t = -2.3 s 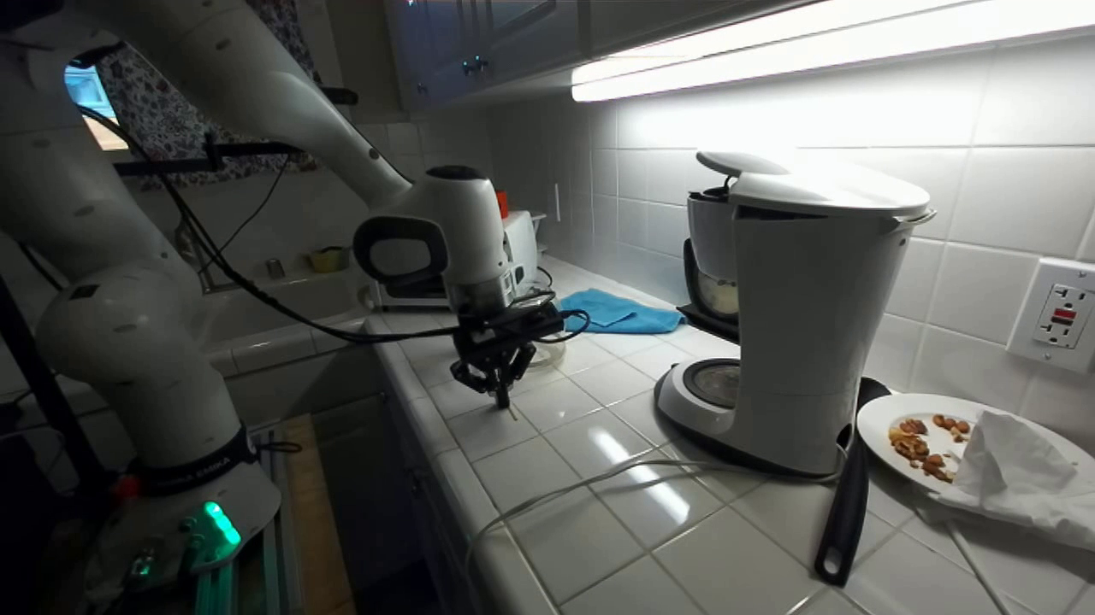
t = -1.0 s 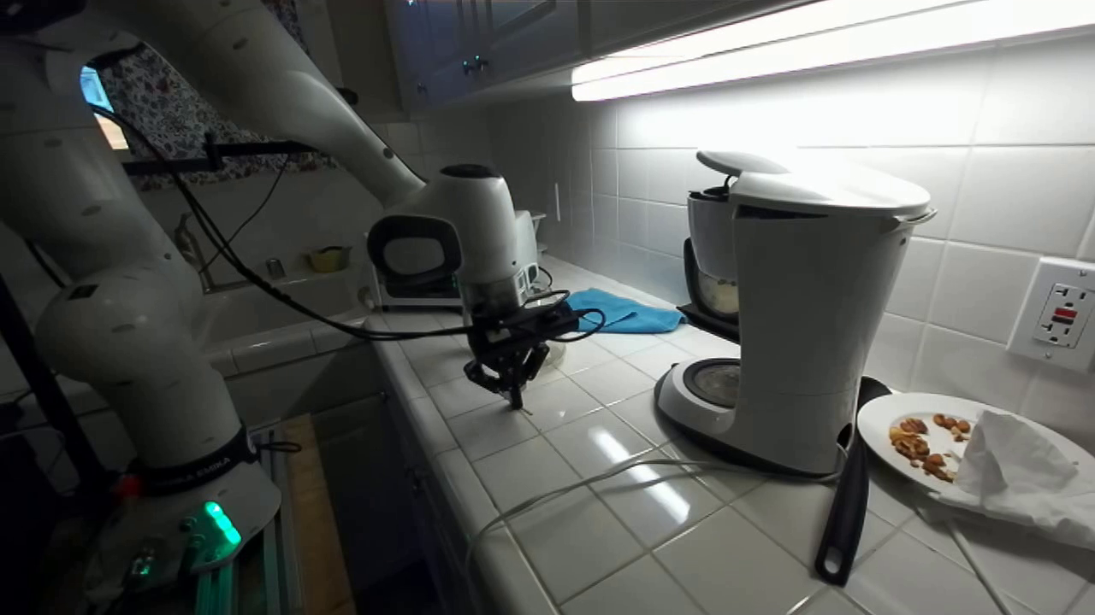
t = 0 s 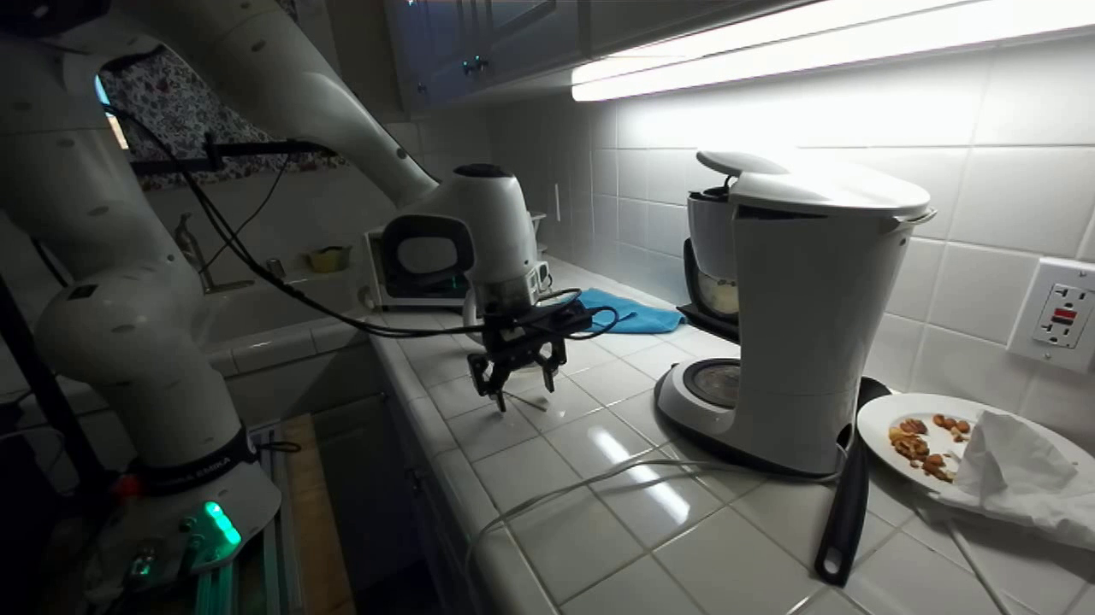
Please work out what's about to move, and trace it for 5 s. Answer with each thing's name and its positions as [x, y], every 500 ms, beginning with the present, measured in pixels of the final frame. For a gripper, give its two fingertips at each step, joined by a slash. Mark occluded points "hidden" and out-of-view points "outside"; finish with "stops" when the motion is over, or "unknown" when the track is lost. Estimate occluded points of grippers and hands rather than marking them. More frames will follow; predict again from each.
gripper: [547, 391]/[504, 408] [549, 395]/[524, 406] [536, 403]/[534, 404] [540, 402]/[536, 403] [543, 402]/[540, 404] [554, 394]/[534, 406] [560, 390]/[522, 411] [552, 404]/[522, 420] [541, 414]/[530, 420] [536, 417]/[533, 419] [540, 412]/[537, 413]

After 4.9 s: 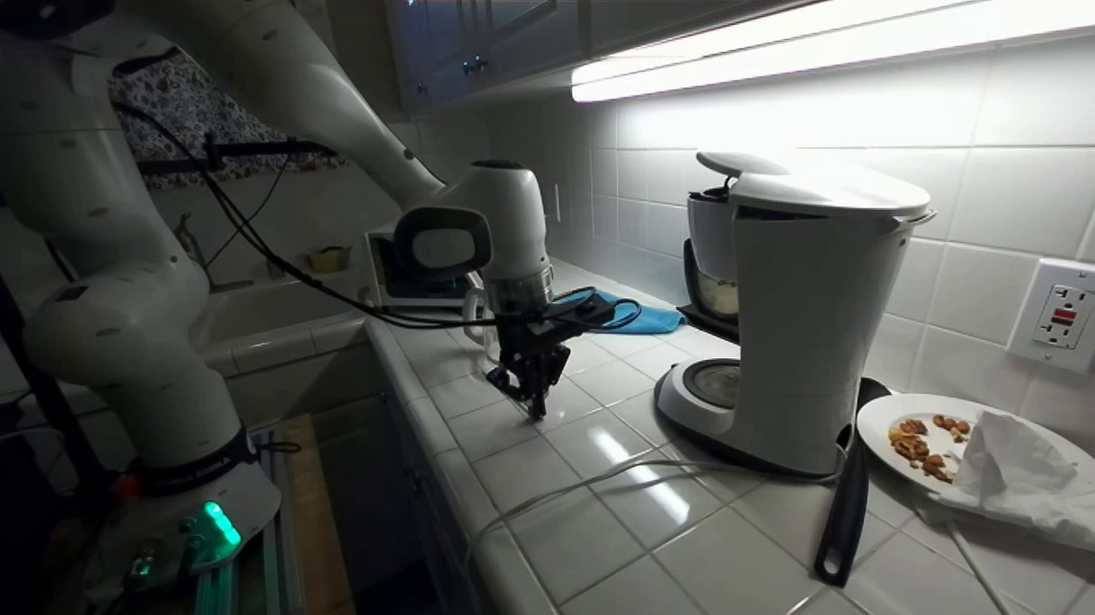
thin wooden stick: [520, 400] [527, 374] [532, 357] [545, 331] [559, 302] [560, 301] [562, 301] [565, 301] [571, 281] [566, 269] [562, 273]
gripper: [539, 414]/[536, 415] [546, 393]/[544, 395] [554, 371]/[551, 373] [566, 334]/[563, 336] [582, 298]/[580, 300] [584, 295]/[581, 297] [585, 297]/[583, 299] [590, 295]/[587, 297] [600, 263]/[598, 265] [595, 254]/[593, 255] [593, 264]/[591, 266]

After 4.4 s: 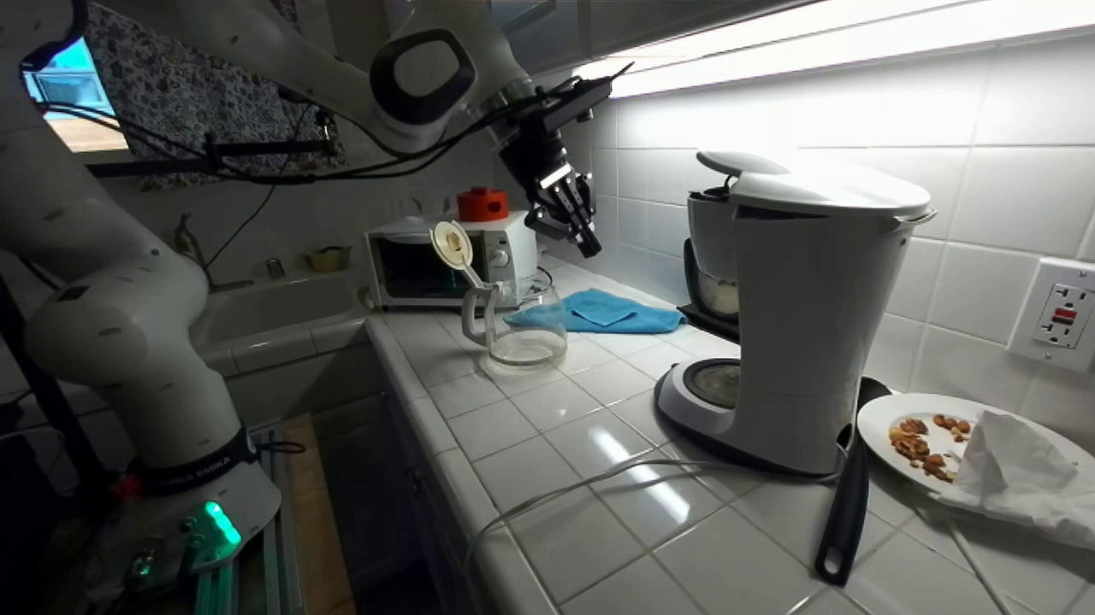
thin wooden stick: [566, 268] [562, 272] [558, 276] [554, 278] [551, 279] [546, 281] [541, 286] [540, 287] [538, 292] stops
gripper: [596, 252]/[594, 254] [594, 264]/[592, 265] [589, 261]/[588, 262] [587, 264]/[586, 265] [579, 261]/[578, 262] [579, 255]/[578, 256] [570, 256]/[568, 256] [570, 251]/[568, 251] [564, 256]/[563, 256] stops

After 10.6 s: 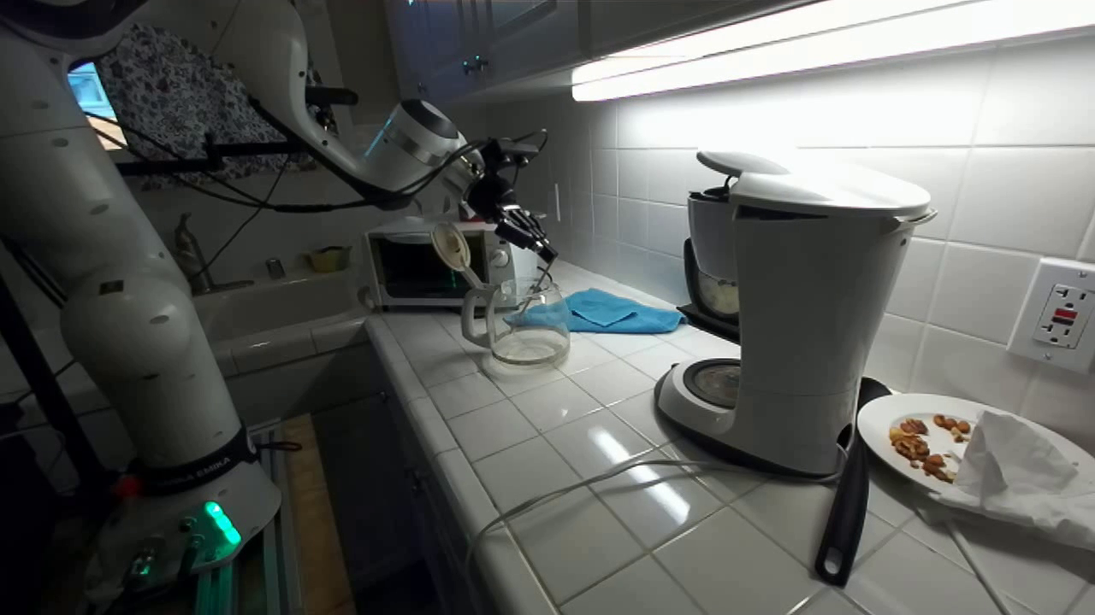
thin wooden stick: [529, 297] [526, 299] [528, 301] [532, 301] [537, 294] [542, 286] [547, 277] stops
gripper: [554, 256]/[554, 256] [547, 259]/[547, 259] [551, 259]/[550, 260] [555, 260]/[554, 261] [557, 250]/[556, 250] [558, 244]/[557, 245] [562, 231]/[561, 232] [564, 223]/[562, 224] [563, 222]/[561, 224] [555, 236]/[553, 237] [549, 236]/[547, 237]

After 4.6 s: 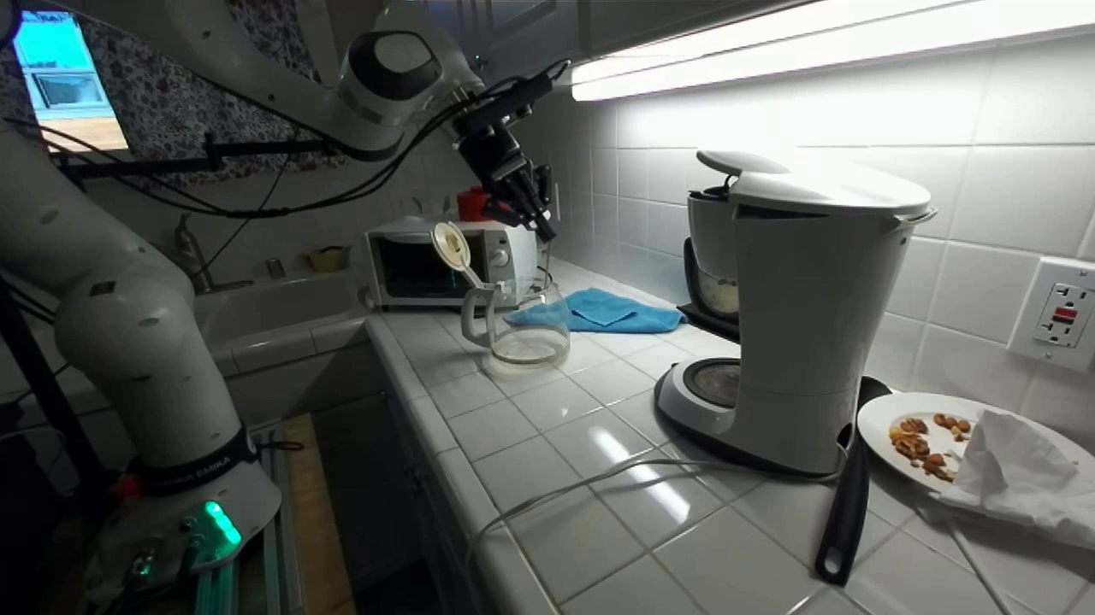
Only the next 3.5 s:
thin wooden stick: [547, 275] [546, 272] [553, 258] [555, 276] [554, 315] [542, 373] [530, 430] [530, 430]
gripper: [553, 237]/[551, 239] [548, 235]/[546, 236] [550, 221]/[548, 223] [547, 239]/[545, 240] [543, 277]/[541, 279] [555, 291]/[527, 306] [543, 283]/[488, 302] [508, 250]/[461, 258]

